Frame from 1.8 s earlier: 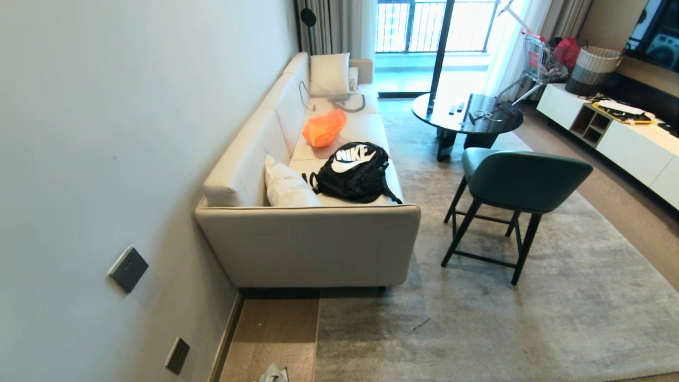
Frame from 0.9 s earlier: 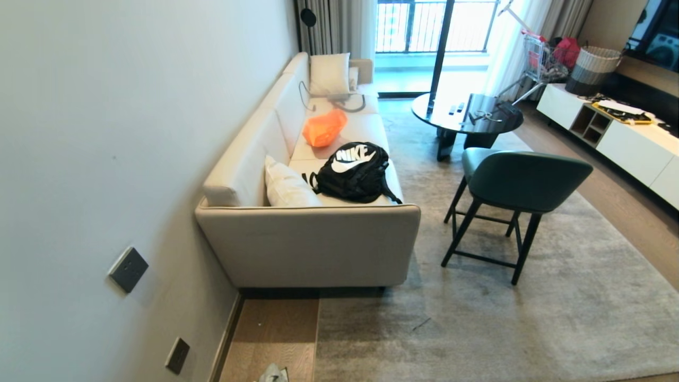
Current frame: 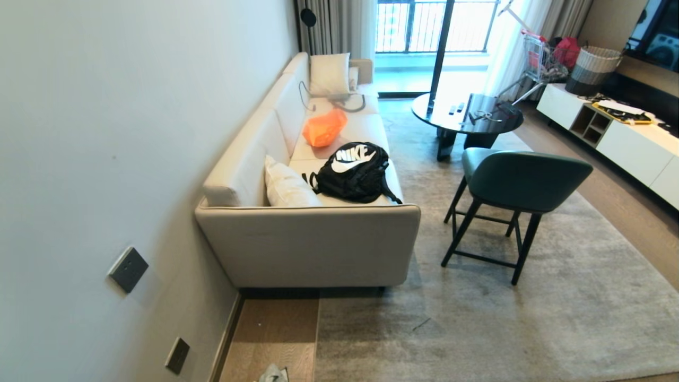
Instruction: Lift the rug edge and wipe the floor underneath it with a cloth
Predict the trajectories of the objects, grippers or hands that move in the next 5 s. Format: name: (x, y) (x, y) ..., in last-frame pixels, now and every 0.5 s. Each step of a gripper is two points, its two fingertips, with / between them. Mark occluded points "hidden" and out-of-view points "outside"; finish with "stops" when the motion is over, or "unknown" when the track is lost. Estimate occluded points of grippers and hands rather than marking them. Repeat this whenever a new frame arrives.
light grey cloth: (274, 376) (274, 376) (274, 376) (274, 376) (274, 376) (274, 376) (274, 376) (273, 375) (270, 373) (267, 371) (261, 366)

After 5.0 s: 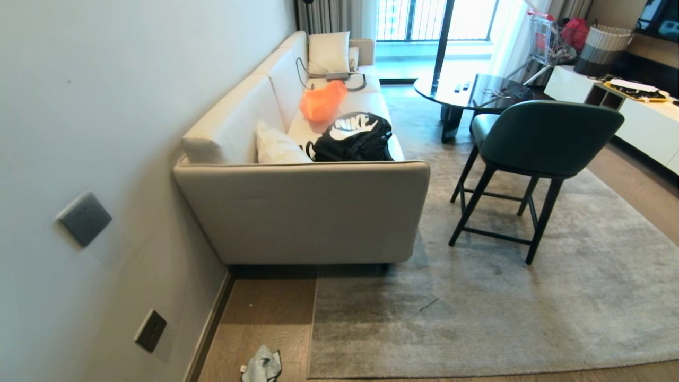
light grey cloth: (261, 366) (257, 361) (255, 359) stops

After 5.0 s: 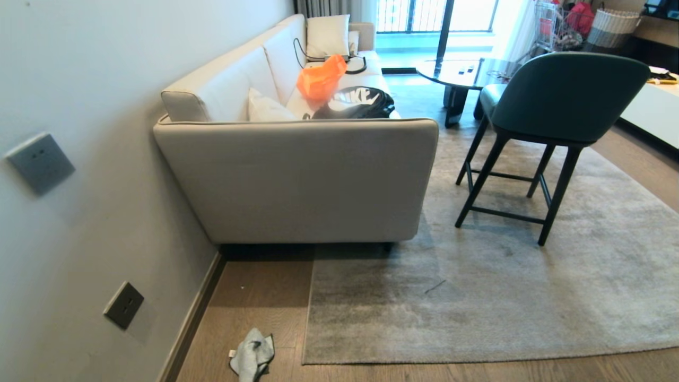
light grey cloth: (253, 354) (251, 348) (250, 333) (249, 319) (247, 304) (244, 290) (239, 277) (234, 264) (228, 252) (220, 242) (210, 232)

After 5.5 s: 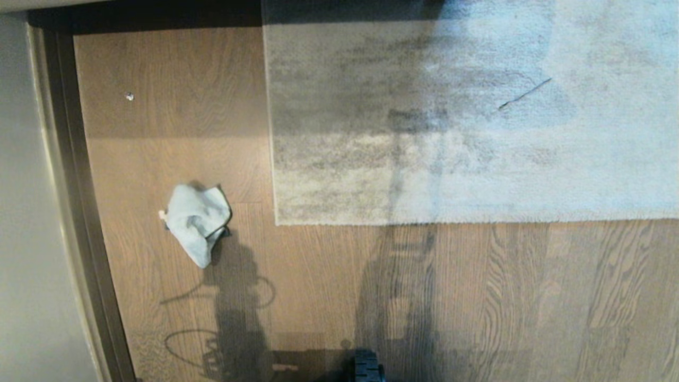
robot's left gripper: outside outside outside outside outside outside (63, 365)/(65, 366) (100, 240)/(102, 240) (95, 218)/(112, 219) (80, 218)/(133, 219) (92, 220)/(154, 222)

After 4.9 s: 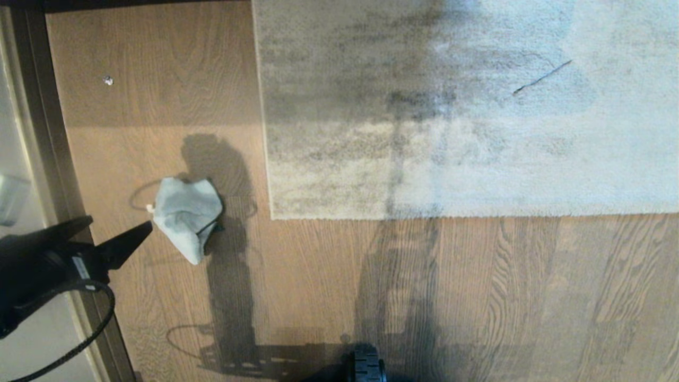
light grey cloth: (188, 215) (188, 215) (188, 215) (188, 215) (187, 215) (184, 212) (175, 208) (159, 210) (152, 221) (147, 278) (134, 330)
robot's left gripper: (89, 221)/(151, 223) (107, 207)/(168, 207) (117, 206)/(175, 204) (127, 206)/(182, 204) (142, 214)/(182, 212) (160, 213)/(161, 213) (146, 213)/(147, 213) (118, 223)/(120, 223) (101, 240)/(103, 240) (92, 304)/(94, 304) outside

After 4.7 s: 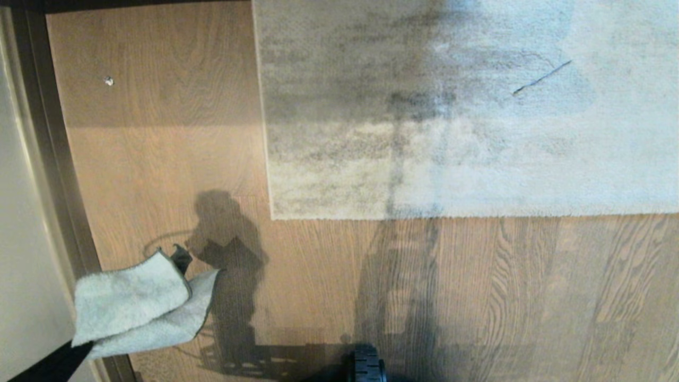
light grey cloth: (144, 306) (129, 342) (122, 344) stops
robot's left gripper: (86, 341)/(88, 341) outside outside stops
robot's right gripper: outside outside outside outside outside outside outside outside (605, 370)/(605, 368) (524, 348)/(524, 347) (437, 284)/(437, 284)

